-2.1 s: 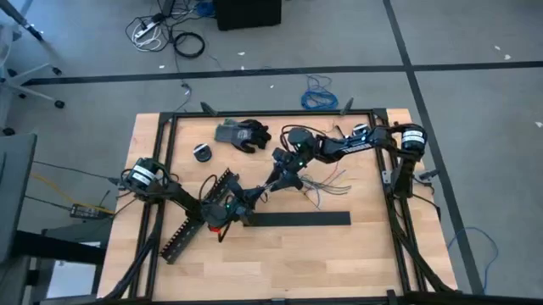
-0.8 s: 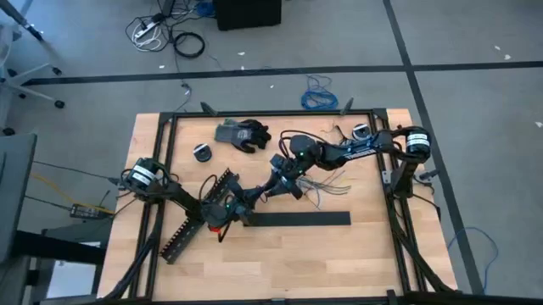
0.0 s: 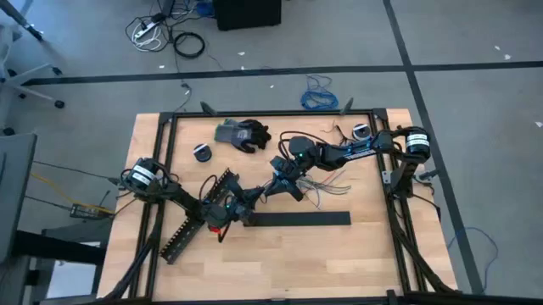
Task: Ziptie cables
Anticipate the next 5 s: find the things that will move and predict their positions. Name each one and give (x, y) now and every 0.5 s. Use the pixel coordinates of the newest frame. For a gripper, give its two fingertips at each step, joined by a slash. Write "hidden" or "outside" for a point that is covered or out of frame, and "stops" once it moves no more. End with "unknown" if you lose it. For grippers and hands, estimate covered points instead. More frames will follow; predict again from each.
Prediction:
black zip tie: (263, 195) (262, 193) (262, 191) (263, 188) (264, 187) (265, 187) (265, 187) (265, 188) (265, 188) (264, 187) (262, 184)
left gripper: (263, 187)/(265, 190) (262, 187)/(264, 190) (262, 187)/(264, 190) (263, 188)/(264, 190) (262, 187)/(265, 191) (259, 184)/(265, 190) (252, 180)/(261, 190) (257, 181)/(263, 189) (262, 181)/(266, 188) stops
right gripper: (263, 193)/(266, 196) (260, 186)/(263, 189) (260, 180)/(262, 182) (262, 174)/(264, 176) stops

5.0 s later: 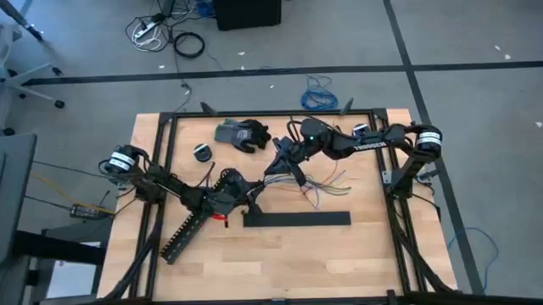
black zip tie: (262, 184) (262, 183) (261, 180) (263, 176) (264, 174) (264, 171) (266, 168) (266, 166) (276, 166) stops
right gripper: (264, 173)/(266, 175) (264, 171)/(266, 174) (265, 169)/(266, 171) (268, 163)/(269, 165) (269, 158)/(271, 160) (271, 154)/(272, 157) (274, 149)/(275, 152) stops

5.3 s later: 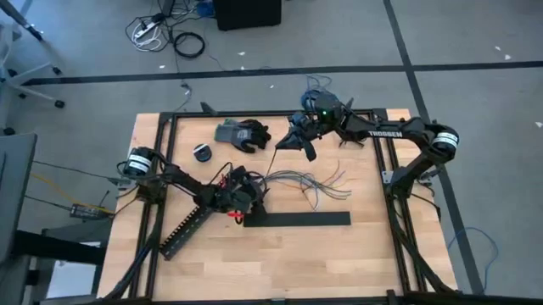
left gripper: (262, 178)/(269, 189) (261, 178)/(267, 186) (261, 179)/(265, 183) (262, 179)/(265, 181) (263, 179)/(265, 181) (260, 180)/(262, 182) (256, 183)/(257, 186) (254, 184)/(256, 188) (255, 185)/(256, 188) (256, 186)/(257, 190) (263, 194)/(263, 198)
right gripper: (275, 147)/(277, 149) (275, 147)/(277, 149) (275, 147)/(277, 149) (274, 143)/(276, 149) (293, 154)/(294, 165) (302, 181)/(305, 188) (307, 193)/(313, 199) (311, 204)/(319, 207) (310, 204)/(319, 204) (308, 196)/(317, 194) (312, 189)/(320, 189)

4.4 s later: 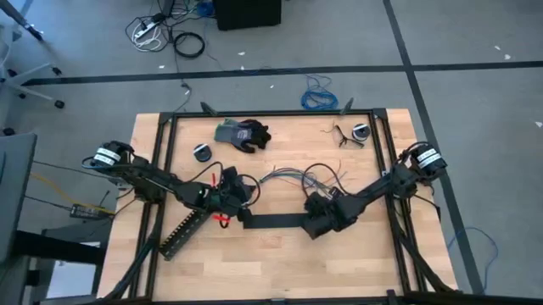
left gripper: (255, 185)/(256, 188) (261, 193)/(262, 197) (268, 201)/(268, 205) (287, 192)/(283, 197) (305, 184)/(298, 189) (312, 180)/(307, 185) (313, 180)/(308, 185) (312, 182)/(308, 186) (311, 181)/(309, 184) (311, 178)/(310, 180) (312, 175)/(311, 178)
right gripper: (307, 197)/(316, 195) (311, 190)/(319, 190) (315, 183)/(322, 185) (314, 183)/(320, 185) (314, 184)/(318, 186) (313, 183)/(316, 186) (312, 183)/(316, 186) (312, 183)/(315, 186) (310, 182)/(314, 185) (308, 180)/(312, 183) (308, 178)/(312, 183)

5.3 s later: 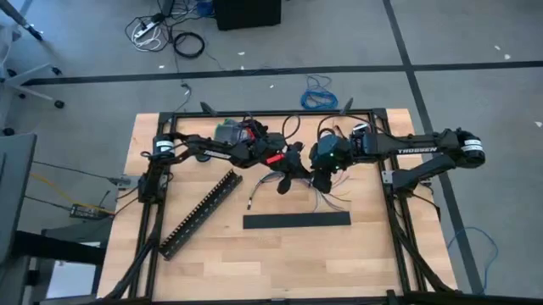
right gripper: (309, 176)/(314, 182) (307, 171)/(312, 177) (305, 166)/(310, 173) (307, 163)/(305, 174) (310, 165)/(310, 173) (310, 169)/(311, 172) (309, 168)/(311, 171) (309, 166)/(310, 169) stops

